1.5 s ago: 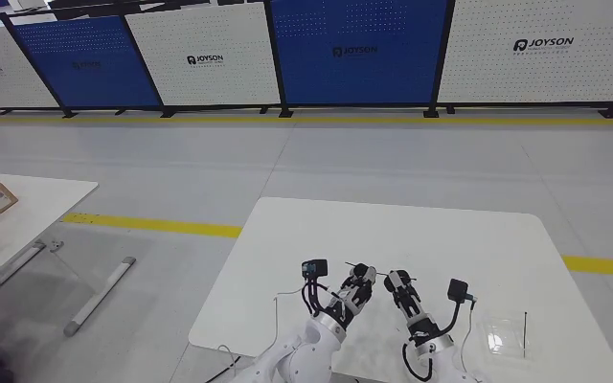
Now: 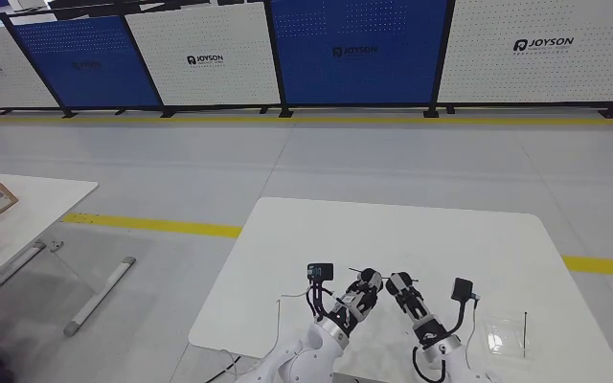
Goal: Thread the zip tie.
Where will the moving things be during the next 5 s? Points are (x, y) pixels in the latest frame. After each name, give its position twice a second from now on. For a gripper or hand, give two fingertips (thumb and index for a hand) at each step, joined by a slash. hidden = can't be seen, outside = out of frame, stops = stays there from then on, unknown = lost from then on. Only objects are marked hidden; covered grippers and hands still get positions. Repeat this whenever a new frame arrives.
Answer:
robot's left gripper: (380, 272)/(380, 272) (377, 271)/(378, 271) (372, 268)/(373, 268) (375, 270)/(375, 270) (374, 271)/(375, 271) (375, 272)/(376, 272) (377, 273)/(377, 273) (358, 272)/(387, 271) (363, 268)/(378, 267) (372, 268)/(373, 268) (372, 269)/(372, 269)

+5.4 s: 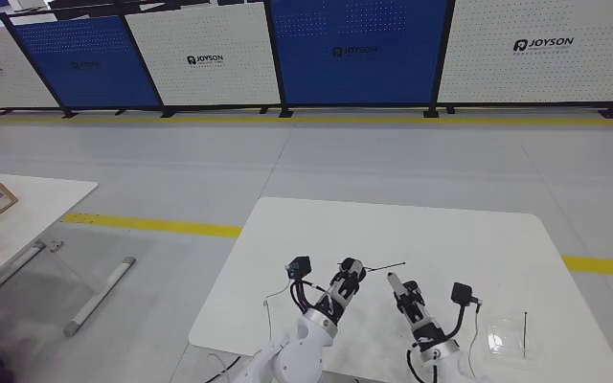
black zip tie: (386, 267) (382, 260) (382, 257) (387, 259) (390, 261) (394, 264) (393, 266) (392, 267) (394, 268) (397, 269) (398, 270)
hand on the left: (358, 262)/(352, 262) (353, 258)/(351, 261) (353, 256)/(353, 261) (358, 258)/(360, 264) (360, 259)/(362, 265) (363, 262)/(365, 267) (365, 263)/(366, 269) stops
hand on the right: (390, 274)/(402, 286) (393, 276)/(413, 288) (388, 281)/(418, 289) (375, 287)/(415, 288) (374, 283)/(407, 284) (374, 277)/(391, 277) stops
robot's left gripper: (359, 259)/(360, 259) (358, 257)/(358, 257) (360, 256)/(360, 255) (358, 254)/(358, 253) (362, 257)/(362, 257) (365, 260)/(366, 260) (367, 262)/(367, 261) stops
robot's right gripper: (389, 274)/(401, 284) (389, 275)/(406, 285) (387, 281)/(424, 285) (374, 288)/(417, 285) (368, 284)/(407, 280) (371, 277)/(391, 273) (372, 276)/(388, 273) (374, 274)/(384, 272) (379, 273)/(379, 273) (378, 275)/(378, 274) (371, 276)/(390, 272)

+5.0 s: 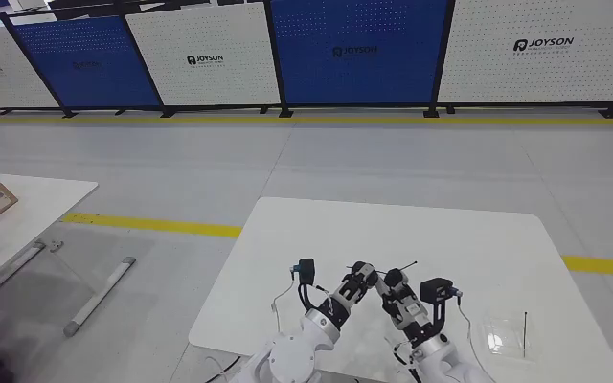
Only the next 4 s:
black zip tie: (366, 269) (367, 270) (368, 270) (370, 270) (369, 270) (368, 269) (367, 271) (354, 258) (343, 262)
black zip tie: (398, 270) (396, 272) (394, 269) (394, 271) (389, 273) (381, 276) (379, 280) (375, 267) (356, 272)
hand on the left: (370, 266)/(370, 271) (371, 266)/(372, 272) (372, 266)/(372, 272) (374, 266)/(374, 273) (374, 265)/(374, 272) (373, 263)/(374, 270) (374, 266)/(374, 272) (355, 254)/(357, 259) (343, 259)/(346, 264)
hand on the right: (376, 277)/(389, 275) (383, 275)/(388, 275) (385, 276)/(388, 275) (380, 277)/(385, 276) (378, 277)/(385, 277) (377, 278)/(384, 278) (378, 279)/(385, 279) (402, 275)/(422, 279) (498, 292)/(515, 304)
robot's left gripper: (371, 263)/(371, 263) (372, 263)/(372, 263) (373, 263)/(373, 263) (376, 264)/(376, 263) (376, 262)/(376, 262) (375, 261)/(375, 260) (375, 263)/(375, 262) (357, 251)/(357, 251) (345, 255)/(345, 255)
robot's right gripper: (371, 276)/(390, 272) (379, 273)/(385, 272) (382, 273)/(383, 272) (377, 274)/(378, 274) (377, 275)/(377, 275) (376, 277)/(376, 277) (376, 278)/(376, 278) (400, 275)/(424, 272) (497, 293)/(521, 298)

